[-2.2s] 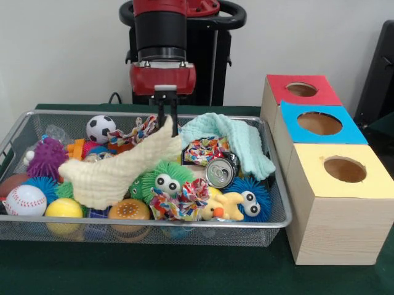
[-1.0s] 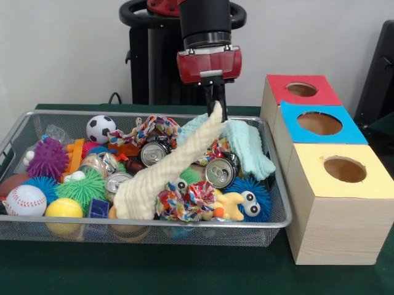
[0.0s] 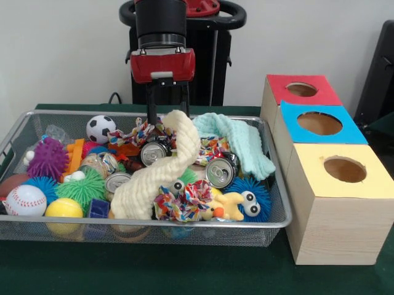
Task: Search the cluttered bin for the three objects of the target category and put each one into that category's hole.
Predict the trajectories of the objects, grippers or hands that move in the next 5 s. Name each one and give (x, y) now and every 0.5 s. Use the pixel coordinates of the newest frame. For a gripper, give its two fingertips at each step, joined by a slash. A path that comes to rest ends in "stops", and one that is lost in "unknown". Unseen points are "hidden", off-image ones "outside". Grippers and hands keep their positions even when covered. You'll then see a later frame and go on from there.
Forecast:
gripper: (176, 122)/(152, 123) (168, 121)/(143, 122) (130, 118)/(107, 117) (114, 115)/(90, 114) (69, 107)/(44, 103) (51, 120)/(23, 114) (50, 138)/(22, 132) (39, 157)/(11, 152) (40, 174)/(11, 170) (44, 188)/(16, 185) (45, 193)/(18, 191)

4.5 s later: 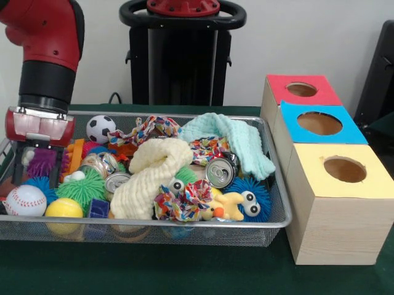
blue spiky ball with eyes: (40, 194) (39, 196) (38, 195) (39, 194) (33, 195) (33, 196) (36, 195) (37, 195) (47, 191) (58, 180) (70, 176)
white baseball: (26, 203) (28, 206) (26, 205) (27, 206) (25, 206) (25, 206) (26, 206) (29, 207) (35, 205) (39, 200) (46, 197)
gripper: (44, 187)/(16, 184) (46, 192)/(19, 190) (39, 192)/(14, 191) (42, 190)/(17, 190) (24, 192)/outside (20, 196)/outside (15, 195)/(15, 195) (25, 195)/(25, 195) (44, 191)/(44, 191) (64, 180)/(64, 180) (82, 177)/(82, 177)

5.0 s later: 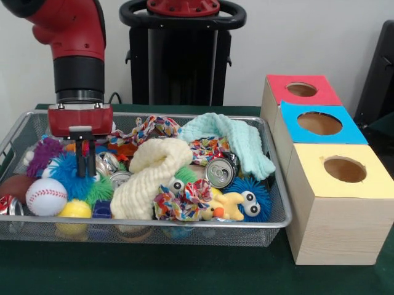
cream knitted cloth: (150, 176) (150, 176) (151, 176) (153, 175) (154, 174) (145, 173) stops
blue spiky ball with eyes: (70, 176) (81, 176) (95, 177) (102, 180) (103, 183) (91, 173) (86, 171) (91, 171) stops
white baseball: (46, 197) (53, 197) (65, 197) (74, 198) (81, 199) (94, 206) stops
gripper: (83, 177)/(83, 177) (102, 175)/(102, 175) (118, 170)/(118, 170) (129, 168)/(129, 168) (116, 169)/(116, 169) (92, 170)/(92, 170) (87, 170)/(87, 170) (95, 171)/(95, 171) (98, 172)/(98, 172) stops

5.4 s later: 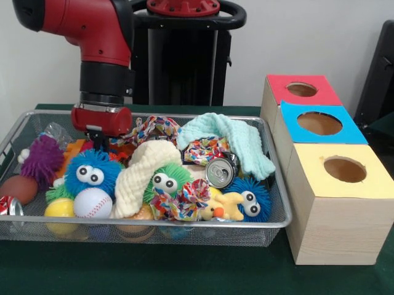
blue spiky ball with eyes: (94, 175) (94, 173) (95, 166) (108, 153) (126, 144) (125, 158) (130, 159) stops
gripper: (101, 172)/(96, 171) (96, 169)/(96, 169) (100, 153)/(100, 153) (112, 137)/(112, 137) (132, 129)/(132, 129) (136, 127)/(134, 127) (142, 128)/(125, 123) (147, 128)/(130, 124) (168, 127)/(150, 123) (213, 128)/(194, 125) (252, 135)/(232, 134)

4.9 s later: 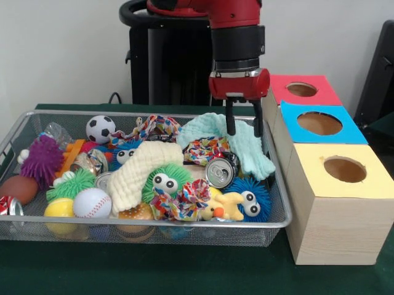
gripper: (252, 137)/(232, 136) (227, 134)/(208, 132) (216, 131)/(196, 129) (205, 140)/(184, 139) (203, 154)/(181, 152) (205, 158)/(181, 157) (213, 162)/(190, 162) (221, 168)/(198, 168) (240, 180)/(217, 182) (238, 199)/(216, 200) (230, 208)/(209, 208)

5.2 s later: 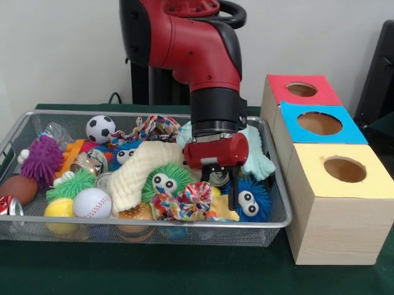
yellow plush duck: (219, 210) (207, 207) (212, 209) (214, 210) (217, 209) (223, 206) (228, 191) (234, 166) (234, 138) (228, 112) (225, 90)
crumpled multicoloured wrapper: (181, 203) (172, 201) (182, 203) (184, 203) (186, 203) (190, 203) (195, 204) (209, 206) (214, 207) stops
crushed black can: (220, 169) (222, 169) (223, 168) (223, 168) (223, 167) (223, 164) (223, 156) (224, 146) (221, 139) (215, 133) (210, 129)
smooth yellow ball: (208, 200) (206, 198) (208, 198) (210, 199) (212, 198) (215, 195) (216, 186) (217, 175) (220, 168) stops
gripper: (227, 209)/(206, 209) (209, 213)/(190, 212) (215, 217)/(197, 216) (214, 221)/(197, 219) (213, 220)/(212, 220) (219, 220)/(218, 219) (222, 199)/(221, 199) (231, 173)/(230, 172) (227, 143)/(226, 143) (220, 119)/(219, 119) (215, 98)/(214, 98)

